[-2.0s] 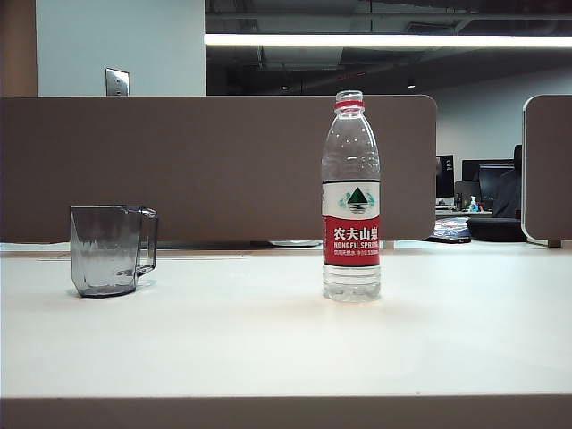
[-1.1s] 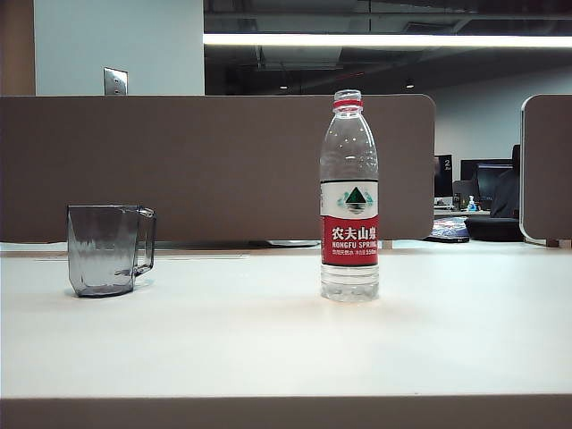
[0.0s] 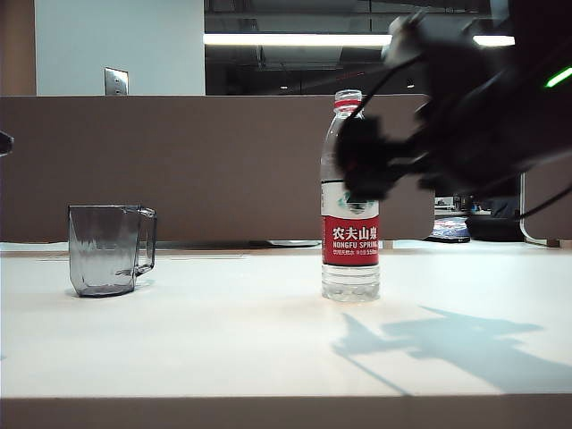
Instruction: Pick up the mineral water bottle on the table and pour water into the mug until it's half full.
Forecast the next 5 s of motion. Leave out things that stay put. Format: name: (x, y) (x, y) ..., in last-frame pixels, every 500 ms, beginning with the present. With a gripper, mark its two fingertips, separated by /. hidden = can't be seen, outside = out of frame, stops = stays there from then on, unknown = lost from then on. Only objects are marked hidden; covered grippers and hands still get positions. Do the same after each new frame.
clear water bottle with red and white label: (350, 198) (351, 198) (356, 198) (352, 198) (347, 197) (320, 187) (249, 157) (212, 175) (195, 186) (198, 190) (202, 185)
robot's left gripper: (4, 143)/(4, 143) (4, 142)/(4, 142) (4, 142)/(4, 142) (4, 143)/(4, 143) (4, 143)/(4, 143) outside outside stops
robot's right gripper: (344, 184)/(419, 183) (333, 206)/(399, 208) (316, 216)/(376, 222) (322, 216)/(365, 221) (318, 218)/(362, 220) (289, 216)/(319, 212) (236, 184)/(260, 173) (200, 214)/(217, 194) (209, 221)/(220, 195) (215, 216)/(219, 186) (219, 211)/(221, 178)

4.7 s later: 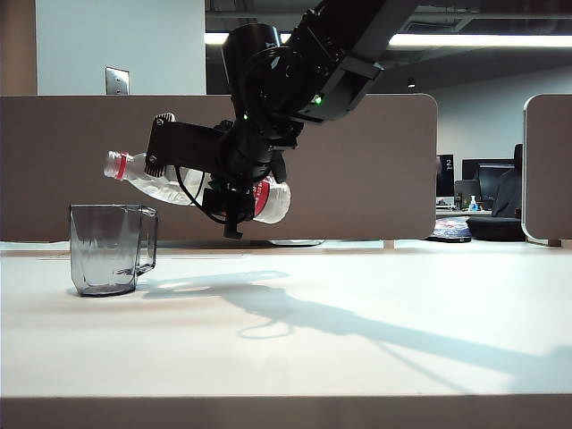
clear water bottle with red and white label: (198, 184) (206, 186) (201, 167) (199, 170) (199, 175) stops
robot's right gripper: (215, 209)/(219, 179) (224, 212)/(225, 179) (218, 189)/(219, 158) (218, 191)/(218, 160) (218, 198)/(217, 166) (223, 198)/(220, 166) (227, 197)/(223, 166) (229, 197)/(224, 165) (227, 192)/(222, 160) stops

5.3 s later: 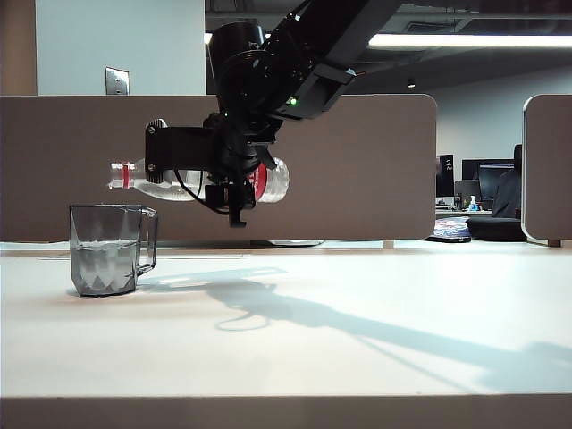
clear water bottle with red and white label: (200, 178) (204, 175) (192, 170) (226, 182) (256, 179) (255, 192) (249, 197) stops
robot's right gripper: (219, 201)/(219, 169) (222, 201)/(235, 175) (188, 198)/(215, 186) (209, 205)/(238, 203) (233, 200)/(259, 204) (233, 216)/(260, 219) (216, 225)/(262, 230) (241, 189)/(297, 203) (289, 93)/(337, 134) (364, 33)/(364, 33) (383, 41)/(383, 41)

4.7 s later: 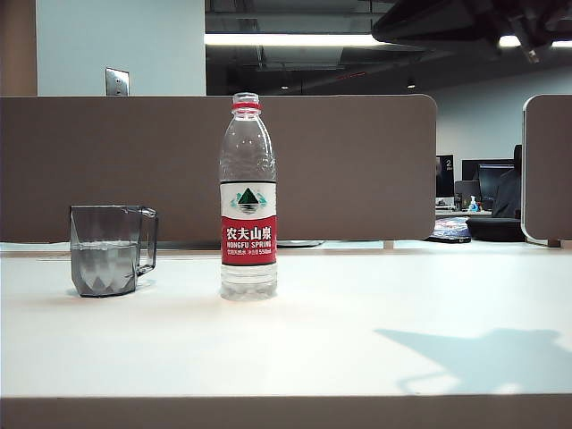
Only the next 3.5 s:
robot's right gripper: (378, 28)/(378, 28) (383, 41)/(383, 41) outside outside outside outside stops

